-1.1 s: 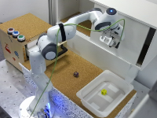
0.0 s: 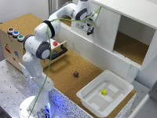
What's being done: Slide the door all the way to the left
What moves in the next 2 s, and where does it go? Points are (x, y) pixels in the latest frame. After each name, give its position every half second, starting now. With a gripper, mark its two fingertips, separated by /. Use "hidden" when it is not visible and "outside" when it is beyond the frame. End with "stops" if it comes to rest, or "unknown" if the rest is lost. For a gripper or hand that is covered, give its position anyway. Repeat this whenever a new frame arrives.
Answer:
white sliding cabinet door: (94, 22) (86, 19) (79, 16) (79, 15) (78, 15)
gripper: (90, 26)/(88, 25) (83, 22)/(81, 21) (77, 19)/(75, 18) (75, 17)/(71, 16) (71, 21)/(65, 19)

